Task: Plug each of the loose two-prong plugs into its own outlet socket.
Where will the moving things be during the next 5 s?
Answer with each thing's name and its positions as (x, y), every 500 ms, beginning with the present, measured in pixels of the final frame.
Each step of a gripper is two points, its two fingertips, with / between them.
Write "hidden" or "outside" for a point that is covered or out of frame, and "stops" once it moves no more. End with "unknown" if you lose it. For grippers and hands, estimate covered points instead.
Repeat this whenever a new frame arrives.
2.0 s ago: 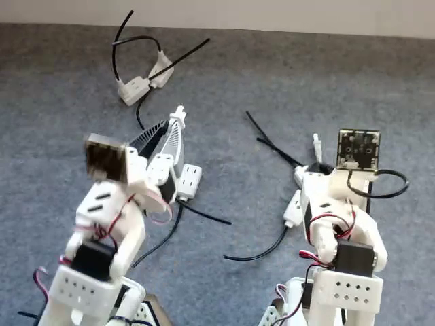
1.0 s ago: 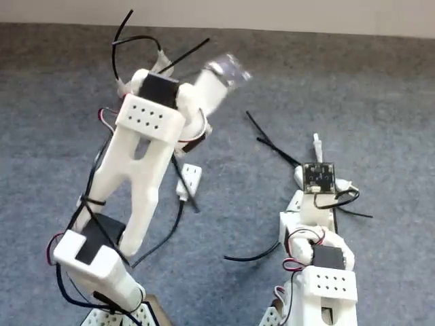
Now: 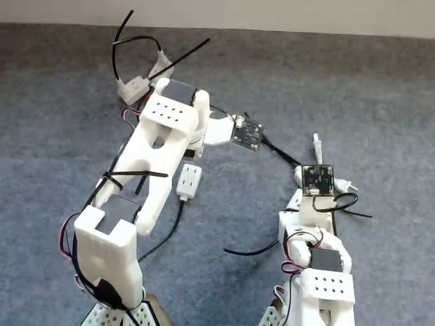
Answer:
white two-prong plug with black cord: (171, 163) (173, 165) (178, 171) (178, 169) (184, 171) (185, 153) (192, 151) (140, 134) (48, 139) (24, 155) (23, 155)
left gripper: (178, 156)/(176, 166) (180, 158)/(178, 168) (186, 165)/(184, 175) (186, 163)/(184, 173) (192, 165)/(189, 175) (177, 151)/(186, 156) (181, 153)/(193, 152) (127, 136)/(140, 135) (36, 146)/(48, 142) (10, 167)/(20, 162) (9, 167)/(20, 162)
right gripper: (299, 203)/(311, 203) (299, 203)/(311, 203) (299, 203)/(311, 203) (299, 203)/(311, 203) (299, 203)/(311, 203) (299, 203)/(311, 203) (299, 203)/(311, 203) (285, 198)/(302, 198) (224, 181)/(257, 176) (187, 177)/(223, 168) (185, 180)/(218, 175)

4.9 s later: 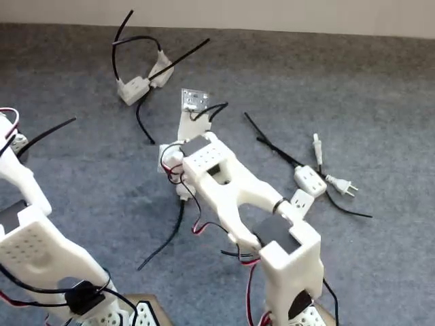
white two-prong plug with black cord: (24, 155) (20, 156) (21, 158) (22, 159) (22, 159) (22, 160) (22, 160) (24, 159) (38, 154) (84, 135) (140, 130)
white outlet socket with black cord: (181, 197) (185, 197) (178, 198) (178, 198) (181, 197) (184, 195) (188, 192) (198, 179) (205, 169) (207, 166) (207, 165)
left gripper: (10, 167)/(20, 162) (7, 168)/(18, 162) (8, 168)/(19, 163) (8, 170)/(19, 164) (9, 169)/(20, 164) (9, 169)/(20, 163) (10, 168)/(21, 163) (12, 166)/(23, 161) (26, 159)/(38, 155) (71, 137)/(83, 136) (131, 123)/(141, 128)
right gripper: (182, 179)/(216, 174) (197, 182)/(228, 178) (190, 187)/(214, 170) (187, 155)/(219, 147) (185, 167)/(213, 157) (183, 179)/(207, 167) (182, 186)/(203, 172) (186, 174)/(208, 160) (198, 156)/(220, 143) (221, 135)/(242, 122) (242, 156)/(264, 142)

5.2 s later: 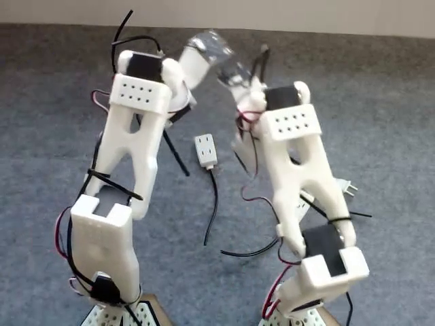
white two-prong plug with black cord: (160, 134) (185, 138) (194, 141) (195, 143) (196, 144) (199, 147) (197, 145) (194, 143) (195, 144) (195, 144) (192, 149)
left gripper: (154, 123)/(162, 131) (189, 127)/(190, 137) (200, 132)/(200, 142) (201, 134)/(200, 145) (202, 136)/(201, 146) (205, 139)/(204, 149) (203, 137)/(202, 147) (201, 134)/(200, 145) (202, 136)/(201, 146) (202, 136)/(201, 146) (201, 141)/(200, 151)
right gripper: (250, 173)/(272, 160) (279, 232)/(299, 219) (277, 239)/(299, 228) stops

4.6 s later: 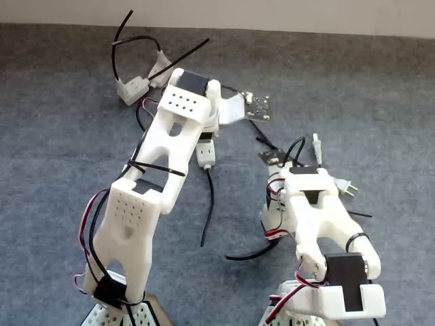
white two-prong plug with black cord: (195, 144) (192, 151) (190, 165) (188, 173) (190, 175) (190, 177) (190, 174) (190, 174) (190, 174) (191, 175) (195, 177)
white outlet socket with black cord: (206, 166) (203, 173) (197, 190) (192, 200) (191, 200) (190, 199) (190, 200) (190, 200) (190, 200) (192, 200) (197, 200)
left gripper: (202, 136)/(201, 146) (200, 142)/(199, 152) (199, 157)/(197, 167) (197, 164)/(194, 174) (200, 166)/(196, 176) (200, 168)/(196, 178) (200, 156)/(198, 174) (185, 125)/(195, 144) (166, 143)/(195, 142) (179, 171)/(204, 173) (188, 178)/(207, 180)

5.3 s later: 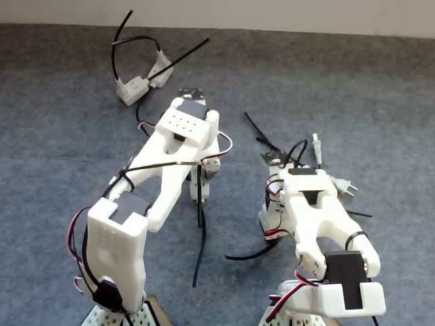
white two-prong plug with black cord: (199, 178) (198, 176) (195, 169) (184, 137) (174, 106) (165, 88) (160, 89) (155, 91) stops
white outlet socket with black cord: (200, 200) (199, 200) (198, 192) (191, 152) (185, 112) (180, 90) (179, 95) (178, 99) stops
left gripper: (190, 178)/(209, 179) (191, 177)/(213, 178) (190, 170)/(214, 170) (179, 138)/(201, 135) (169, 106)/(188, 101) (158, 74)/(178, 68) (145, 42)/(171, 37) (132, 10)/(163, 6) (124, 2)/(158, 0) outside outside
right gripper: (277, 239)/(299, 228) (277, 239)/(299, 228) (277, 239)/(299, 228) (277, 239)/(299, 228) (277, 239)/(299, 228) (277, 239)/(299, 228) (277, 239)/(299, 228) (277, 239)/(299, 228) (295, 202)/(318, 193) (306, 178)/(330, 171) (285, 197)/(319, 190)

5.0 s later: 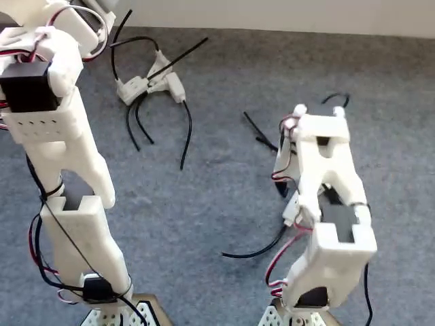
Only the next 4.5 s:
white outlet socket with black cord: (290, 217) (279, 218) (249, 218) (229, 214) (233, 211) (243, 205) (245, 204) (245, 204) (253, 204) hidden
right gripper: (285, 197)/(319, 190) (273, 207)/(304, 198) (239, 208)/(268, 196) (219, 205)/(246, 191) (230, 197)/(258, 185) (254, 198)/(285, 186) (248, 176)/(280, 163) (233, 206)/(265, 182) (239, 210)/(267, 190) (247, 201)/(272, 185)

